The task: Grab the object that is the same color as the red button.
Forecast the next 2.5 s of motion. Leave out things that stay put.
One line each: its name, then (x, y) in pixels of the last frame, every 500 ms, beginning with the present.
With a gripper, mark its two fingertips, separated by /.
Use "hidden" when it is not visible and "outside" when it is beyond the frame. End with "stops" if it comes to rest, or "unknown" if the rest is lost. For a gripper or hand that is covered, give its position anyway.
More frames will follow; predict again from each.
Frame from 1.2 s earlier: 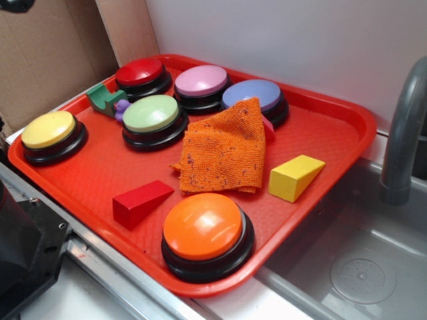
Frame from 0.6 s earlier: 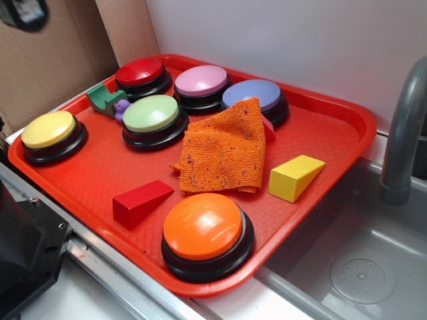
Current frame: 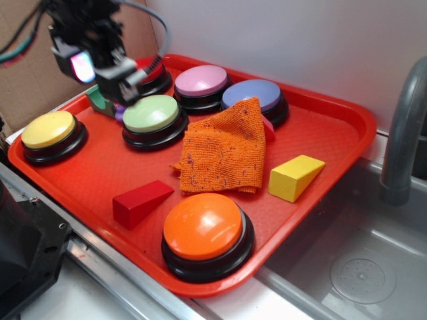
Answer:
robot's right gripper: (91, 81)/(126, 97) (128, 138)/(170, 156) (137, 177)/(182, 194) (128, 199)/(175, 211) (129, 207)/(172, 213) (130, 206)/(166, 212)

